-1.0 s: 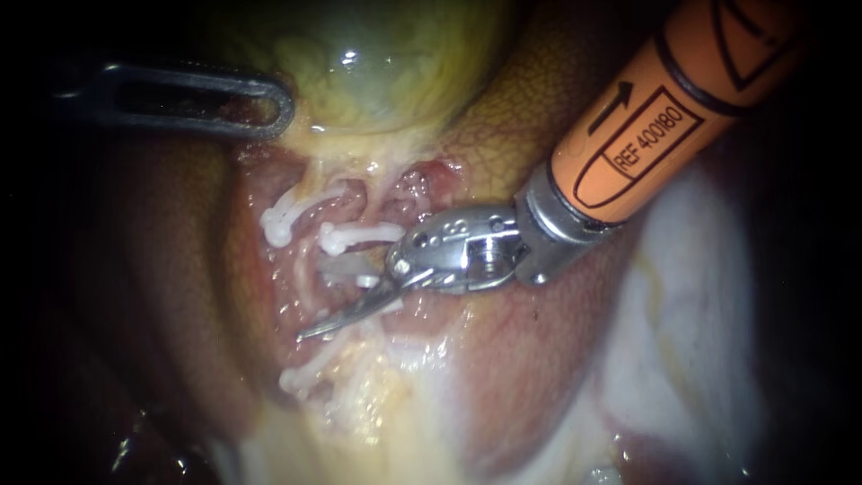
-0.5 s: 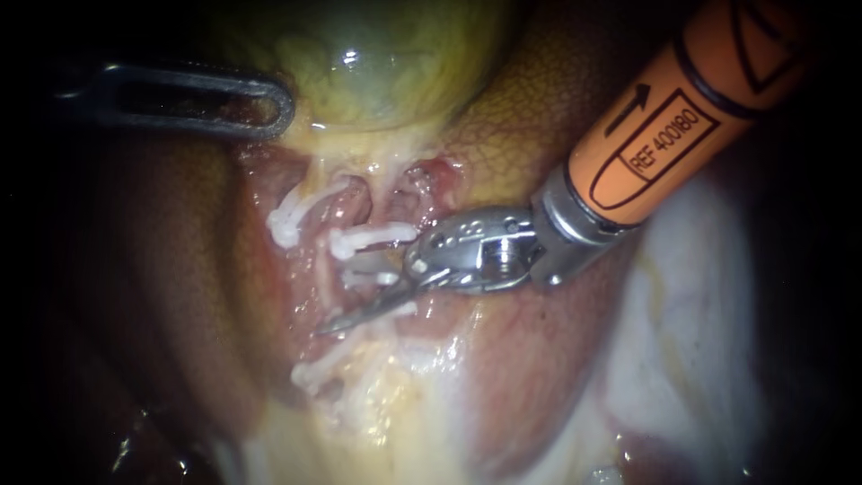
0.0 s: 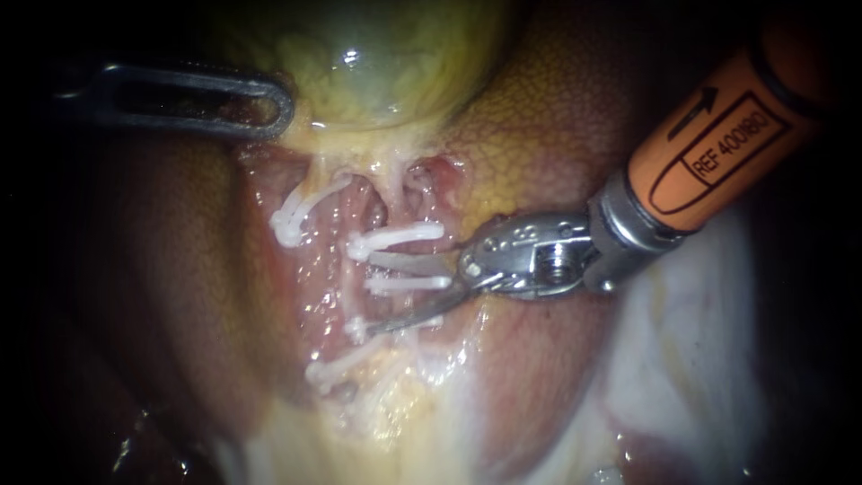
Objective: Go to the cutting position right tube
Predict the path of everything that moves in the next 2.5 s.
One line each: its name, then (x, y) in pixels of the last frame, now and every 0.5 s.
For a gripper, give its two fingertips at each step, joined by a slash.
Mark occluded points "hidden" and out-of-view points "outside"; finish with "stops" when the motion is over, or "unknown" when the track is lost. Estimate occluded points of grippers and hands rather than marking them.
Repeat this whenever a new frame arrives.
right gripper: (366, 331)/(364, 257) (401, 333)/(395, 254) (412, 325)/(411, 255) (407, 310)/(415, 259) (398, 315)/(402, 264) (367, 318)/(344, 262)

